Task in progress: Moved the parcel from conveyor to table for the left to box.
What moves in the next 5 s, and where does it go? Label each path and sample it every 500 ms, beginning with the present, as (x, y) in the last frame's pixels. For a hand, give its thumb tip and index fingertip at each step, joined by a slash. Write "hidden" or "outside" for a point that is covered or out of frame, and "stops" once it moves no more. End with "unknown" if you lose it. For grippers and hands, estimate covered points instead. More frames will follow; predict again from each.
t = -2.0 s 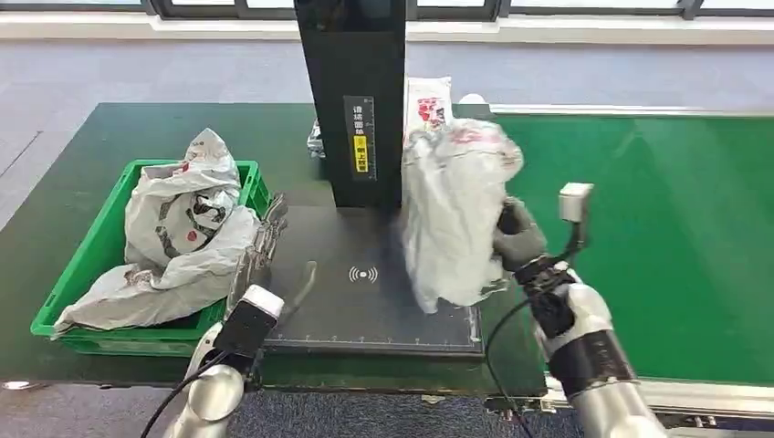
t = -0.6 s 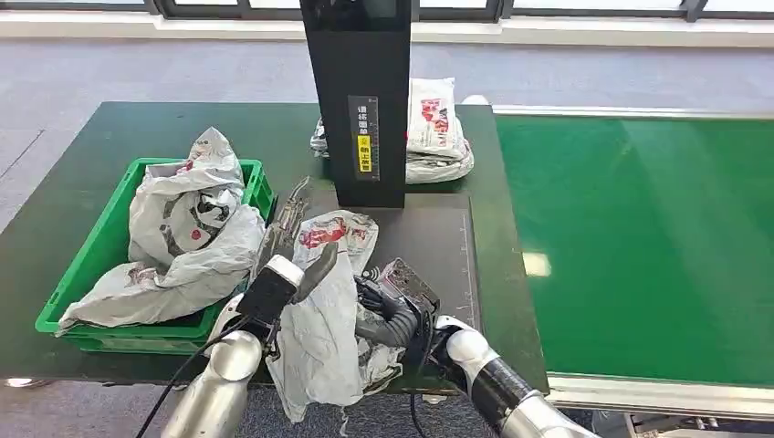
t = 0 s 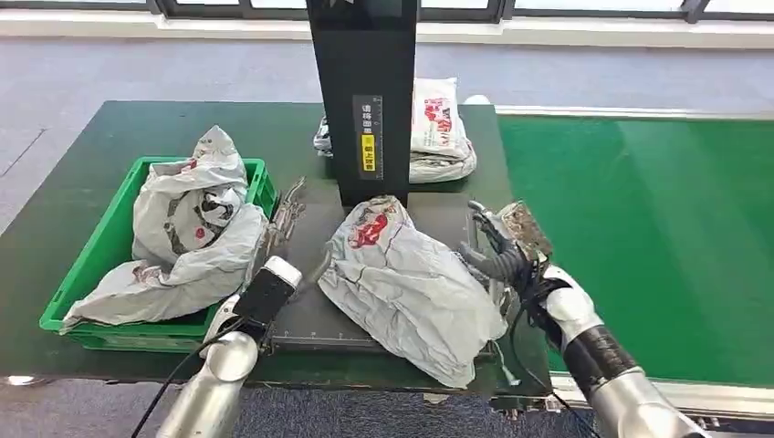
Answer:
white plastic parcel with red print: (411, 290) (414, 289) (414, 289) (414, 289) (400, 292) (383, 293) (355, 275) (343, 215) (330, 179) (316, 142) (269, 106)
left robot hand: (329, 254)/(302, 178) (341, 257)/(322, 187) (366, 261)/(360, 191) (440, 267)/(478, 223) (439, 294)/(473, 268) (429, 313)/(460, 303) (393, 291)/(418, 279) (386, 222)/(404, 196) (369, 192)/(383, 163) (352, 163)/(363, 131) (342, 145)/(351, 111)
right robot hand: (461, 248)/(472, 202) (527, 193)/(537, 149) (560, 191)/(553, 152) (537, 250)/(533, 208) (528, 261)/(533, 209) (520, 266)/(534, 208) (519, 258)/(535, 202) (525, 276)/(537, 218) (526, 286)/(538, 228) (528, 296)/(540, 237) (536, 305)/(551, 247)

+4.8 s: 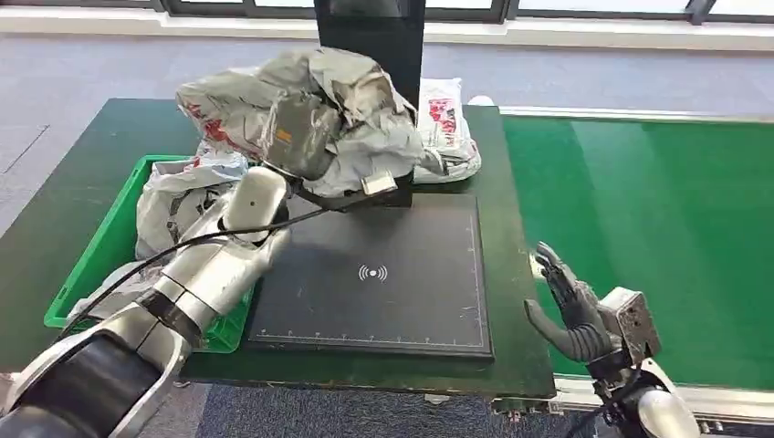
white plastic parcel with red print: (308, 120) (211, 85) (114, 50) (48, 53) (112, 184) (174, 207) (180, 210) (185, 204) (189, 197) (188, 196) (185, 192)
left robot hand: (342, 145)/(351, 111) outside outside outside (139, 146)/(162, 120) (197, 158)/(221, 137) (212, 158)/(234, 137) (210, 154)/(233, 131) (206, 148)/(227, 125) (200, 132)/(209, 104) (188, 100)/(171, 59)
right robot hand: (528, 302)/(541, 243) (548, 309)/(566, 252) (567, 315)/(592, 261) (584, 313)/(612, 262) (588, 289)/(612, 233) (586, 293)/(608, 236) (584, 312)/(603, 254) stops

